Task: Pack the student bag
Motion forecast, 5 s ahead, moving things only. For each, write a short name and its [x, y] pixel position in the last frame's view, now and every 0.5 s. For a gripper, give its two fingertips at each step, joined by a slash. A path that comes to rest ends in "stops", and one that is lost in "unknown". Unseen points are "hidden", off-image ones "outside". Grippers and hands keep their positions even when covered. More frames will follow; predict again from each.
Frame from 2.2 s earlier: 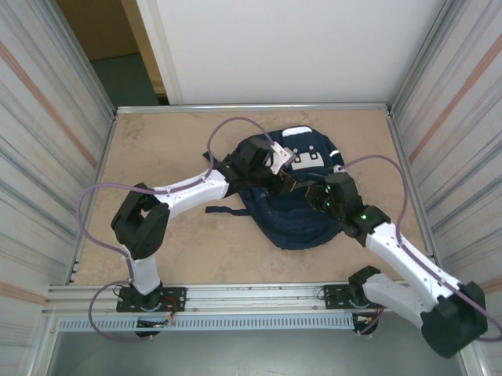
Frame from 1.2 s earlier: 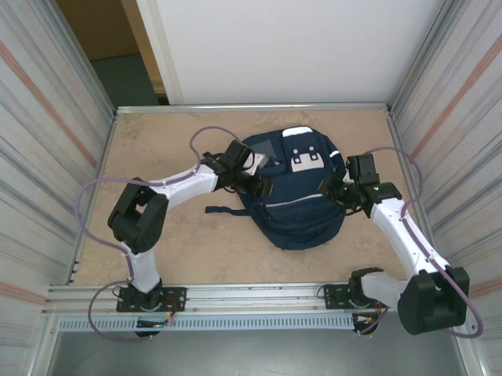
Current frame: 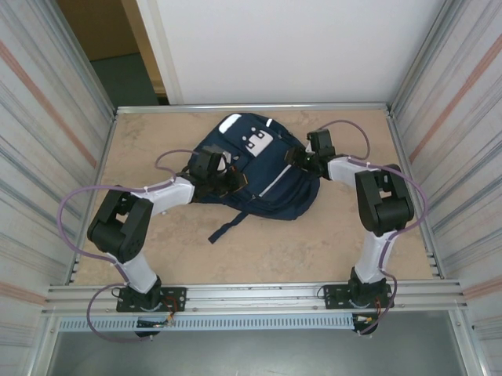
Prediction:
purple pen: [158, 204] hidden [158, 204] [158, 204] [158, 204] hidden hidden [246, 183] [258, 190] [268, 191] [270, 189]
robot's left gripper: [246, 182]/[246, 182] [247, 181]/[247, 181] [238, 181]/[246, 175] [161, 198]/[172, 191] [157, 209]/[164, 204] [165, 210]/[169, 207] [228, 184]/[230, 184] [248, 189]/[249, 189] [260, 185]/[261, 185] [255, 193]/[265, 195] [256, 200]/[270, 201]
robot's right gripper: [289, 155]/[299, 160] [283, 157]/[296, 161] [273, 184]/[288, 186] [276, 175]/[291, 176] [271, 174]/[286, 175] [266, 174]/[281, 176] [248, 162]/[259, 167] [244, 166]/[254, 172] [262, 170]/[273, 172] [285, 175]/[299, 180] [286, 173]/[300, 179]

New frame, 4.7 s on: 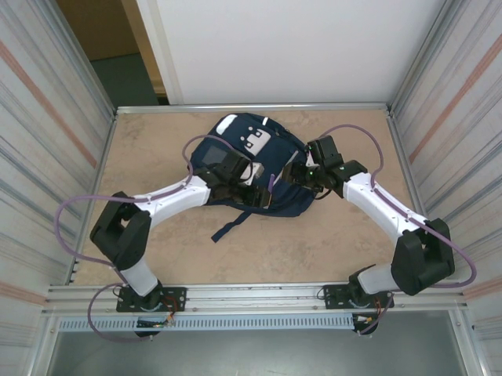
purple pen: [269, 190] [270, 188] [273, 181] [293, 177] [318, 175] [337, 174] [335, 177] [333, 179] [321, 179] [292, 175] hidden
robot's left gripper: [255, 198]/[268, 200] [261, 204]/[275, 205] [271, 202]/[274, 202] [283, 197]/[286, 197] [280, 190]/[289, 196] [276, 183]/[286, 192] [281, 183]/[291, 193] [284, 184]/[284, 185] [280, 161]/[280, 161] [277, 160]/[277, 161] [274, 160]/[281, 164]
robot's right gripper: [285, 174]/[299, 179] [285, 173]/[299, 179] [283, 175]/[295, 183] [275, 179]/[279, 182] [305, 168]/[307, 170] [331, 167]/[333, 170] [329, 170]/[331, 173] [329, 171]/[331, 173] [313, 172]/[315, 175] [278, 164]/[283, 173] [302, 163]/[309, 173]

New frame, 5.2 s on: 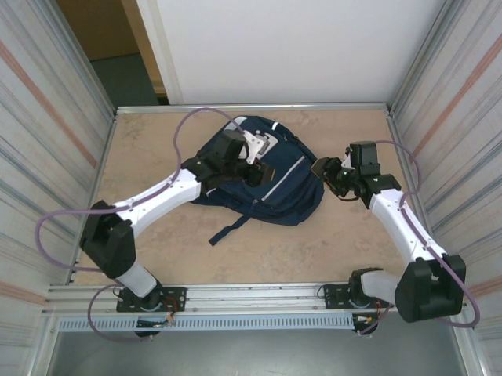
navy blue backpack: [259, 171] [259, 171] [259, 171] [260, 170] [260, 171] [259, 171] [256, 171] [250, 171] [242, 173] [239, 175] [236, 172]
robot's left gripper: [261, 166]/[271, 172] [228, 184]/[240, 181] [244, 188]/[248, 186] [251, 184]/[251, 184] [253, 181]/[253, 181] [248, 180]/[248, 180] [241, 178]/[241, 178] [214, 163]/[222, 159] [207, 196]/[217, 189] [212, 190]/[213, 189] [202, 182]/[204, 180]
robot's right gripper: [314, 167]/[323, 177] [298, 176]/[309, 183] [273, 188]/[285, 192] [256, 198]/[270, 201] [258, 195]/[264, 198] [264, 200]/[265, 200] [279, 200]/[280, 200] [243, 195]/[244, 195] [220, 201]/[220, 201] [222, 204]/[223, 204] [258, 199]/[259, 199]

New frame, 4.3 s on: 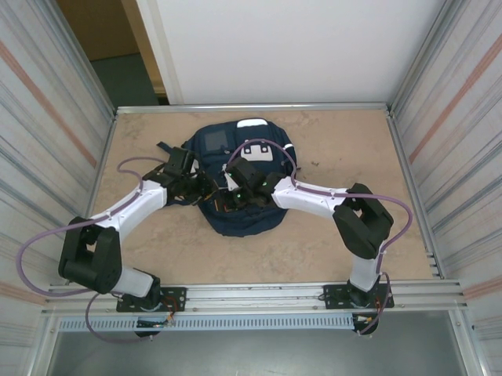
navy blue backpack: [240, 176] [237, 173] [234, 171] [232, 169] [229, 171] [228, 172] [232, 175] [255, 184] [268, 189] stops
robot's left gripper: [214, 191]/[216, 189] [204, 186]/[205, 185] [188, 164]/[196, 158] [188, 189]/[199, 180] [202, 193]/[202, 193] [204, 193]/[204, 193] [211, 194]/[211, 194] [246, 212]/[253, 210] [201, 171]/[229, 178] [161, 189]/[190, 195] [141, 183]/[168, 183]
robot's right gripper: [217, 204]/[217, 204] [254, 201]/[255, 201] [241, 197]/[242, 197] [217, 204]/[218, 204] [214, 210]/[214, 209] [245, 195]/[247, 194] [253, 192]/[259, 189] [300, 154]/[329, 146] [351, 161]/[380, 168] [342, 186]/[370, 190] [338, 178]/[363, 181]

